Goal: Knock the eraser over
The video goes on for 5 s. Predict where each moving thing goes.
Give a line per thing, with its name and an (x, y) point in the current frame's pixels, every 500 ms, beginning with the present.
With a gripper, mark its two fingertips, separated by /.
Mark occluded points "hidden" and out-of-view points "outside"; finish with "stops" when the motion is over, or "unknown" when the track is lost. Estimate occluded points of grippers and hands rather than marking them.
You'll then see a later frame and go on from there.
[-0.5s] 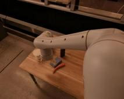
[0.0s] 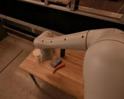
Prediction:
black rectangular eraser: (63, 52) (63, 52) (63, 52) (63, 52) (63, 52) (63, 52) (63, 52) (63, 52) (63, 52) (61, 52) (59, 51)
robot's right gripper: (43, 66)/(55, 65) (43, 66)/(55, 65) (43, 66)/(55, 65) (43, 66)/(55, 65) (42, 64)/(54, 64) (49, 59)/(60, 61) (58, 57)/(68, 59) (65, 56)/(76, 59) (69, 56)/(80, 58) (66, 51)/(76, 52) (57, 46)/(67, 47)

